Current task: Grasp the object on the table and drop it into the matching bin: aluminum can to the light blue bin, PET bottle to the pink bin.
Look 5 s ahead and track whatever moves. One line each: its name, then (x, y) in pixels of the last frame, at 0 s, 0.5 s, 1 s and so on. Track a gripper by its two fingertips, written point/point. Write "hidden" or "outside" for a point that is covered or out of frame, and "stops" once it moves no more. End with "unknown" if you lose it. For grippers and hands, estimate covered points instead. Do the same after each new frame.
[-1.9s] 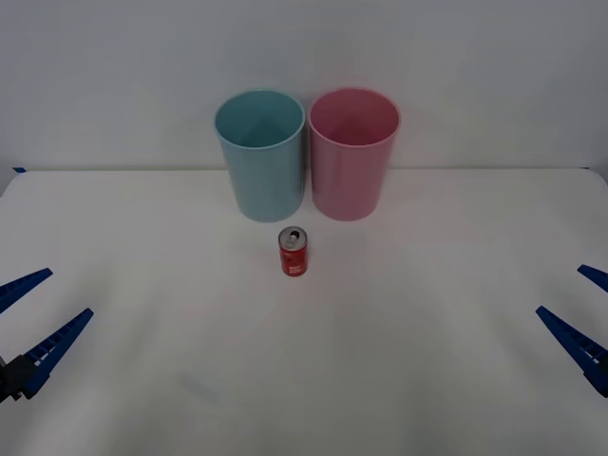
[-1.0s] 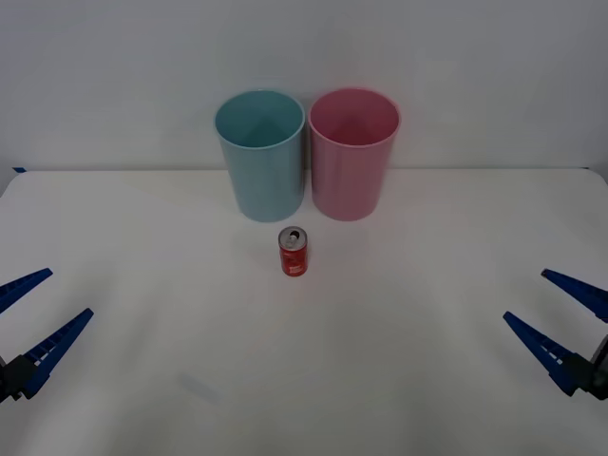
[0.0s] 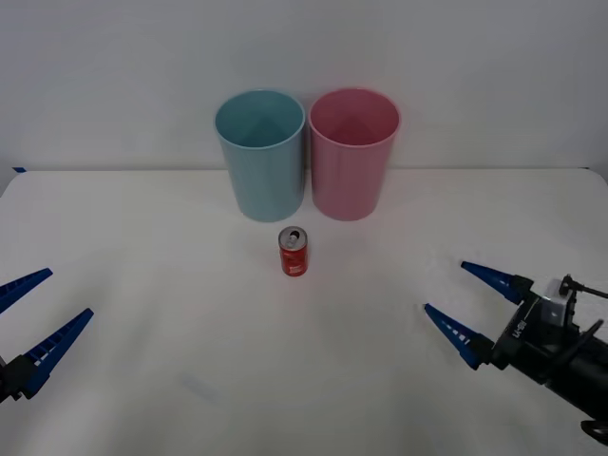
robot's right gripper: (433, 307)/(466, 269) (398, 304)/(427, 264) (375, 296)/(400, 255) (342, 279)/(371, 241) (308, 273)/(340, 237) (289, 276)/(320, 239) (274, 270)/(304, 234) (267, 271)/(298, 234) (277, 258)/(287, 247) (275, 255)/(277, 253) (281, 241)/(283, 239)

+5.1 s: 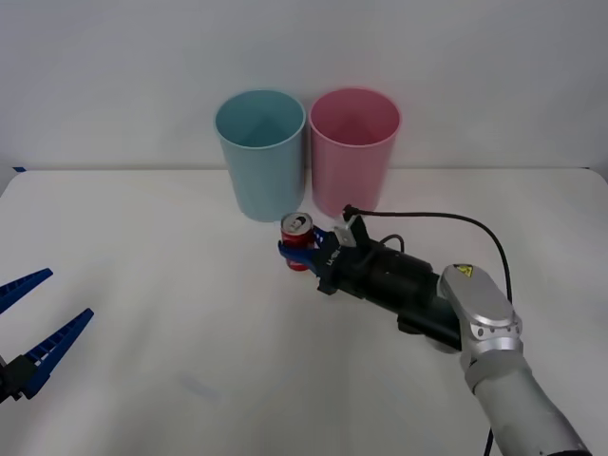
red aluminum soda can: (298, 241) (307, 220) (302, 182) (288, 120) (266, 83) (255, 66) (250, 61) (250, 61) hidden hidden hidden
robot's right gripper: (284, 238)/(286, 236) (292, 217)/(294, 214) (285, 177)/(287, 175) (269, 112)/(271, 110) (248, 76)/(251, 74) (237, 56)/(240, 54) (235, 56)/(238, 55) (227, 59)/(253, 48) (213, 67)/(265, 43) (222, 78)/(274, 51) (256, 114)/(303, 79)

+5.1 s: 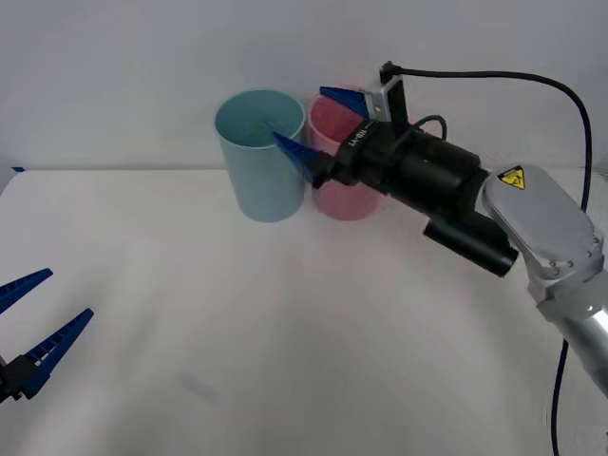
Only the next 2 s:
robot's right gripper: (270, 128)/(314, 90) (336, 184)/(371, 135) (401, 237)/(431, 185) (478, 293)/(509, 242) (528, 324)/(564, 279)

